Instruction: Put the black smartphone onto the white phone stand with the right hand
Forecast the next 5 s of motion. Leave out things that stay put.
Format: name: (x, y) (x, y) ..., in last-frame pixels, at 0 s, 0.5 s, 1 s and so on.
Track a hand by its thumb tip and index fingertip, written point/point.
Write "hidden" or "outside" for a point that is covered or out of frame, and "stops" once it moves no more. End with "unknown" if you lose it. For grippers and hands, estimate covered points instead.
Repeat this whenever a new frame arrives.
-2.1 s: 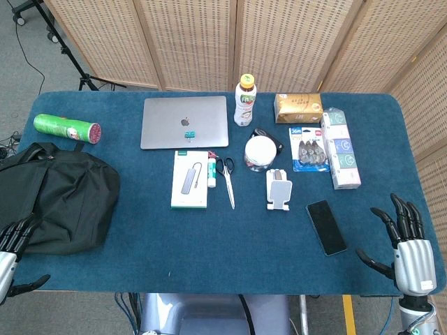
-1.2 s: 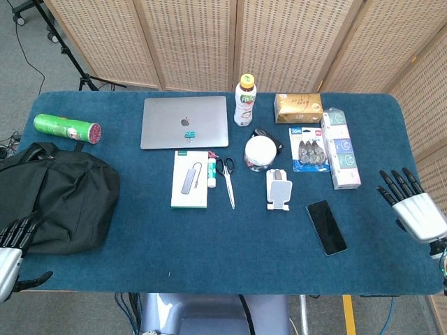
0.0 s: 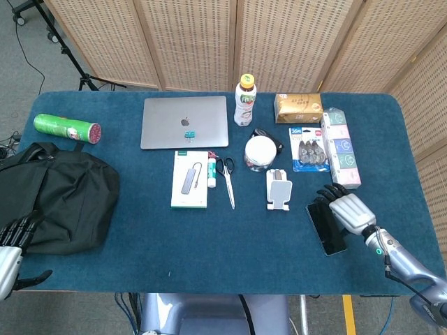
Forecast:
black smartphone: (326, 228) (326, 228) (334, 235) (337, 243) (337, 245) (337, 245) (338, 245) (339, 247) (340, 246) (331, 230) (310, 198)
left robot hand: (52, 271)/(42, 218) (52, 271)/(42, 218) (51, 271)/(38, 218) (52, 271)/(42, 218) (53, 271)/(45, 218) (54, 271)/(48, 217) (56, 270)/(49, 217) (57, 270)/(51, 216) (57, 270)/(52, 216) (58, 271)/(51, 218) (59, 271)/(48, 221)
right robot hand: (339, 236)/(314, 200) (330, 232)/(307, 204) (338, 238)/(321, 206) (354, 242)/(340, 212) (354, 246)/(335, 215) (349, 253)/(321, 223) (354, 260)/(319, 229) (351, 256)/(320, 232) (350, 254)/(323, 236) (341, 240)/(317, 223) (319, 211)/(296, 196)

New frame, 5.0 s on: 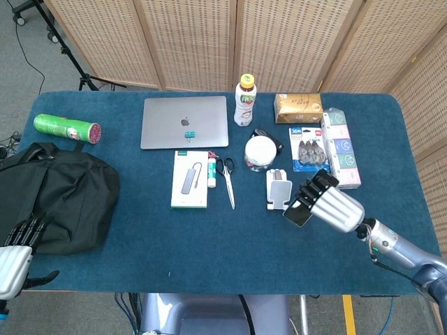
black smartphone: (310, 198) (291, 183) (286, 179) (288, 181) (289, 184) (290, 187) (289, 188) (287, 188) (285, 187) (283, 187) (280, 186)
right robot hand: (319, 211)/(296, 196) (301, 192)/(274, 180) (298, 181)/(280, 167) (301, 181)/(284, 169) (302, 184)/(285, 173) (304, 186)/(288, 176) (303, 188)/(286, 177) (301, 189)/(283, 177) (299, 189)/(280, 177) (297, 190)/(276, 177) (298, 184)/(268, 181)

